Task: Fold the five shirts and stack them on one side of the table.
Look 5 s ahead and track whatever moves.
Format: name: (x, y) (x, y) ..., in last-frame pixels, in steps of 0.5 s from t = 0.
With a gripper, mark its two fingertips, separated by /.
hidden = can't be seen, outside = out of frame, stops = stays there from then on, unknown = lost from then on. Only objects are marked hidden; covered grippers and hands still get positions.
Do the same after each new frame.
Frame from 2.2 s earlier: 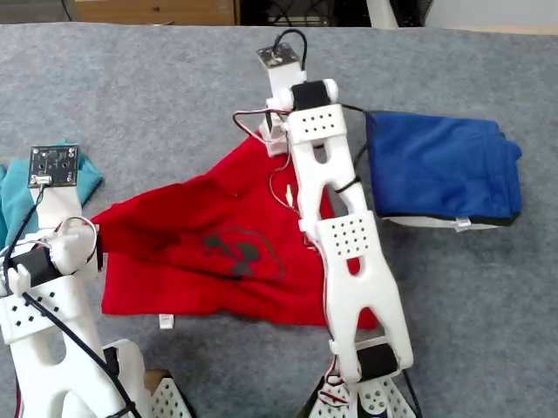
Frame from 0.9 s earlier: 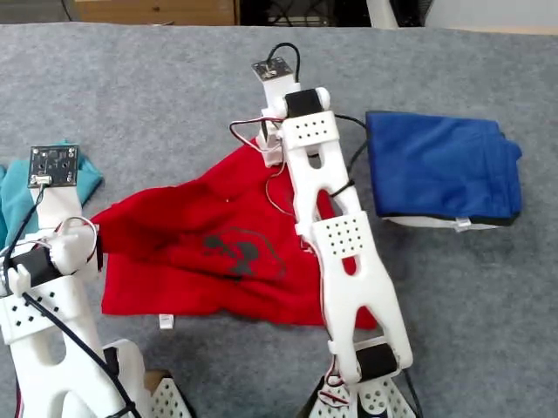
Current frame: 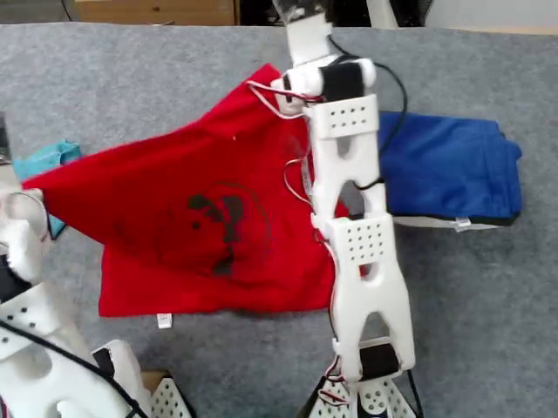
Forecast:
red printed T-shirt: (216, 209) (146, 241) (148, 248) (155, 252) (182, 250) (209, 254) (236, 261) (257, 266) stops
left gripper: (30, 190)/(23, 192) outside outside (35, 240)/(28, 242) (52, 223)/(45, 223) (77, 216)/(70, 216) (104, 212)/(97, 212) (124, 210)/(118, 209) (117, 214)/(111, 214) stops
right gripper: (284, 80)/(291, 78) (326, 57)/(335, 56) (269, 161)/(280, 157) (235, 242)/(246, 237) (292, 232)/(300, 229) (301, 222)/(310, 219) (297, 213)/(308, 209) (293, 207)/(306, 202) (283, 215)/(300, 208) (279, 206)/(298, 199) (279, 186)/(297, 180)

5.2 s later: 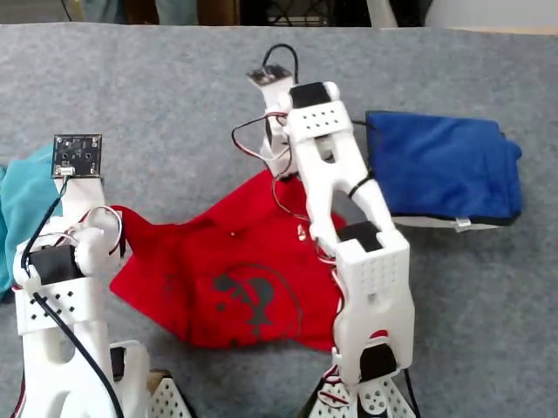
red printed T-shirt: (259, 263) (259, 263) (259, 263) (259, 263) (259, 261) (258, 257) (257, 253) (257, 252) (259, 256) (261, 281) (261, 284)
right gripper: (279, 178)/(296, 172) (265, 180)/(284, 174) (269, 194)/(287, 187) (270, 201)/(283, 196) (263, 199)/(271, 196) (251, 178)/(258, 175) (238, 157)/(245, 155) (261, 179)/(268, 177) (293, 212)/(300, 210) (322, 258)/(330, 255) (324, 238)/(340, 233)

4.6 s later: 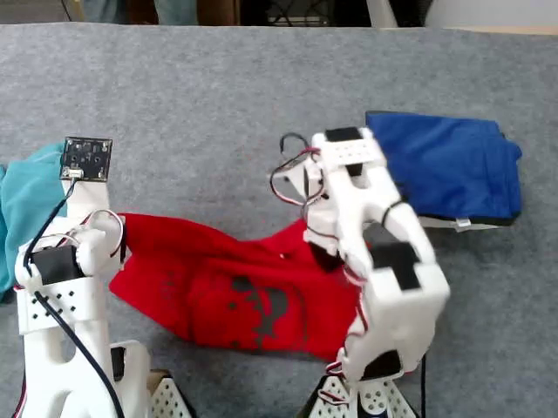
right gripper: (328, 268)/(336, 265) (323, 230)/(341, 226) (289, 214)/(309, 208) (286, 218)/(303, 212) (285, 244)/(295, 239) (264, 206)/(274, 202) (280, 201)/(296, 197) (293, 196)/(312, 191) (299, 193)/(318, 187) (299, 194)/(316, 189) (302, 196)/(313, 193)

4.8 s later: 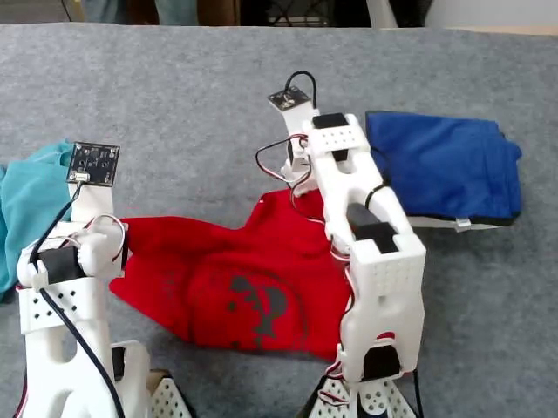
red printed T-shirt: (262, 277) (263, 276) (259, 251) (252, 210) (244, 170) (266, 200) (266, 205) (231, 174) (202, 150) (220, 186) (228, 193)
left gripper: (121, 226)/(115, 226) (121, 226)/(115, 226) (94, 210)/(89, 211) (49, 184)/(44, 186) (4, 157)/(0, 160) (0, 254)/(0, 263) (0, 300)/(0, 309) (42, 139)/(35, 141) (52, 87)/(45, 89) (88, 162)/(82, 162) (115, 254)/(108, 254)
right gripper: (300, 197)/(313, 193) (305, 194)/(314, 191) (331, 150)/(340, 147) (372, 76)/(384, 74) (413, 3)/(427, 2) (488, 0)/(514, 0) (487, 0)/(510, 0) (330, 3)/(340, 2) (289, 10)/(298, 9) (295, 82)/(303, 80) (327, 174)/(334, 172)

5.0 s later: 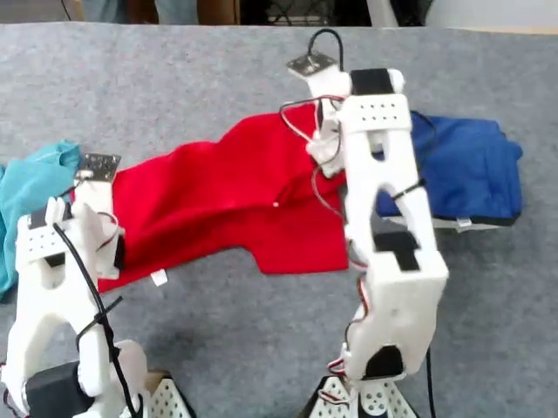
red printed T-shirt: (228, 193) (222, 199) (221, 200) (222, 203) (223, 206) (223, 207) (222, 203) (223, 199) (221, 199) (219, 199) (216, 200)
left gripper: (115, 254)/(108, 254) (120, 275)/(113, 275) (127, 289)/(115, 289) (123, 260)/(108, 261) (119, 232)/(102, 233) (122, 210)/(103, 212) (124, 195)/(112, 197) (118, 195)/(111, 196) (108, 198)/(101, 199) (95, 195)/(88, 197) (81, 193)/(74, 195)
right gripper: (327, 174)/(334, 172) (331, 223)/(338, 220) (325, 254)/(337, 251) (321, 221)/(336, 217) (316, 187)/(335, 183) (305, 159)/(325, 155) (306, 149)/(318, 146) (316, 133)/(323, 131) (320, 126)/(327, 124) (321, 129)/(327, 128) (321, 133)/(328, 131)

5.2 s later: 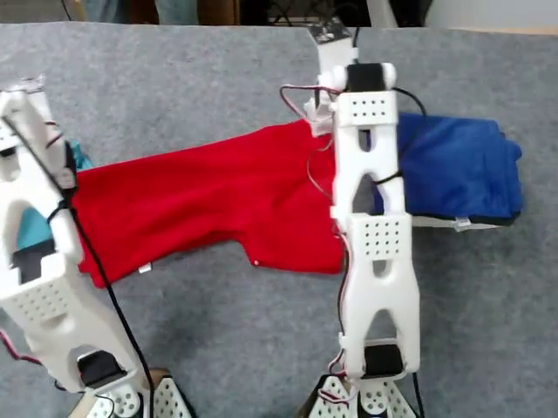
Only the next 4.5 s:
red printed T-shirt: (214, 200) (213, 200) (209, 198) (209, 198) (209, 198) (209, 198) (207, 196) (198, 191) (193, 189) (192, 188)
left gripper: (76, 192)/(69, 194) (92, 193)/(84, 195) (79, 178)/(68, 181) (70, 186)/(54, 191) (77, 208)/(60, 212) (84, 230)/(66, 234) (90, 247)/(71, 251) (89, 245)/(71, 249) (85, 235)/(69, 240) (88, 246)/(70, 250)
right gripper: (322, 134)/(329, 132) (314, 151)/(323, 149) (313, 148)/(327, 145) (313, 183)/(332, 178) (311, 212)/(326, 207) (309, 241)/(320, 235) (304, 251)/(312, 246) (288, 194)/(296, 189) (270, 153)/(279, 148) (270, 154)/(285, 146)

